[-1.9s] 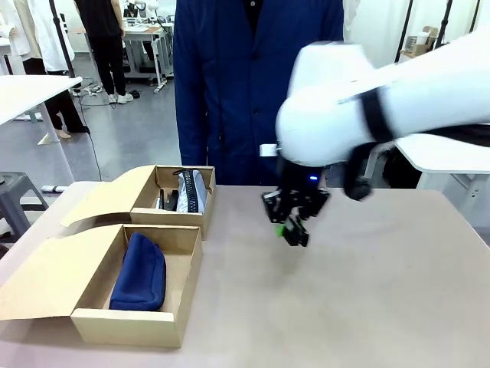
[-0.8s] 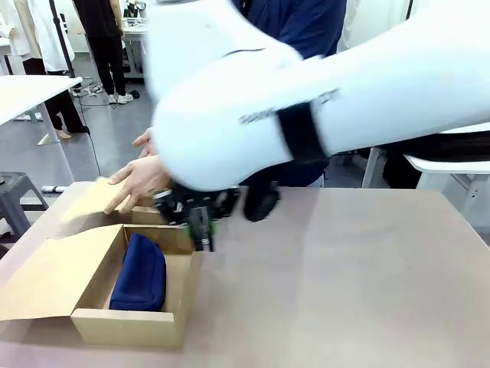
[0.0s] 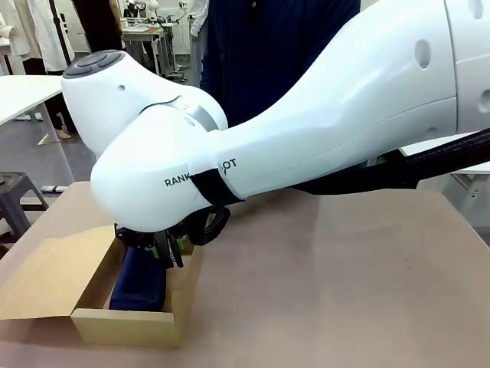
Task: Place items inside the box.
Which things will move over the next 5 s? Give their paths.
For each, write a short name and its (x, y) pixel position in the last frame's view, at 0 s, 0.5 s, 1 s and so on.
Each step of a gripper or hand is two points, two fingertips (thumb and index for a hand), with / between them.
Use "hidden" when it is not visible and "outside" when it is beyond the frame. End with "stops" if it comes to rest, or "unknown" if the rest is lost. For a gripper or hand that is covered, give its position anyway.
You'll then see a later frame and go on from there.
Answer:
black stapler: (168, 248) (171, 286) stops
hand on the left: outside outside outside (211, 146)/(207, 153) outside outside outside outside (232, 193)/(225, 202) (242, 192)/(235, 202) (243, 192)/(236, 202)
hand on the right: outside outside outside (214, 191)/(217, 203) (261, 189)/(265, 201) (309, 188)/(312, 199) (312, 191)/(316, 201) (310, 192)/(315, 202) (321, 192)/(326, 202) (332, 192)/(336, 202) (333, 192)/(337, 202)
robot's right gripper: (184, 245)/(154, 253) (185, 240)/(148, 250) (193, 230)/(147, 239) (291, 214)/(248, 203) (313, 223)/(273, 206) (313, 223)/(273, 206) (324, 233)/(288, 213) (432, 174)/(409, 129) outside outside outside

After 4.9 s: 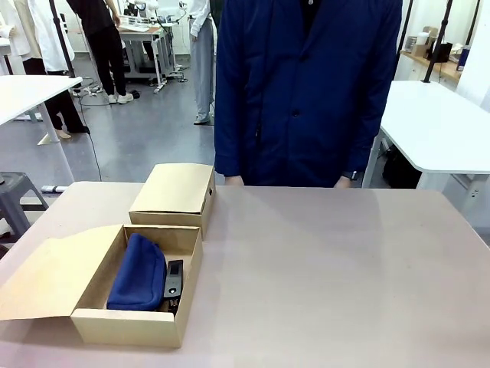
hand on the right: (333, 192)/(338, 202) (331, 192)/(336, 202) (330, 192)/(334, 202) (328, 191)/(333, 201) stops
robot's left gripper: outside outside (11, 153)/(20, 158) (33, 172)/(39, 162) (33, 172)/(39, 162) (33, 181)/(39, 167) outside outside outside outside outside/(4, 262)

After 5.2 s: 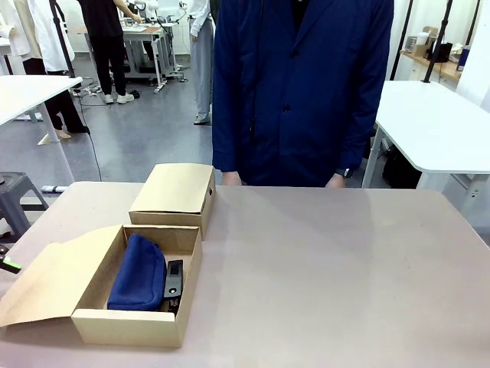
black stapler: (174, 287) (174, 287) (173, 287) (174, 287) (188, 288) (201, 289) (210, 290) (210, 290) (210, 290) hidden hidden
cardboard box with hinged lid: (138, 284) (138, 284) (138, 284) (138, 284) (145, 281) (152, 278) (157, 275) (164, 277) (173, 283) stops
dark blue fabric pouch: (139, 276) (139, 276) (139, 276) (139, 276) (151, 278) (163, 280) (171, 281) (171, 281) (171, 281) hidden hidden
robot's left gripper: outside/(14, 272) outside/(22, 283) outside/(20, 279) outside/(20, 271) (19, 305)/(50, 271) (24, 264)/(51, 227) (45, 263)/(73, 221) (121, 255)/(139, 220) (155, 249)/(167, 218) (162, 256)/(177, 222) (156, 272)/(174, 237)

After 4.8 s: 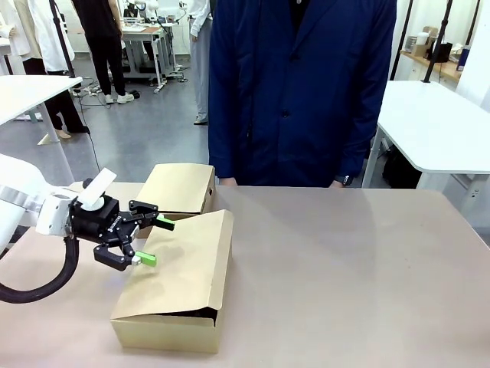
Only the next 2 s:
robot's left gripper: (156, 263)/(173, 229) (160, 277)/(178, 242) (150, 284)/(169, 251) (2, 256)/(42, 239) outside/(12, 246)

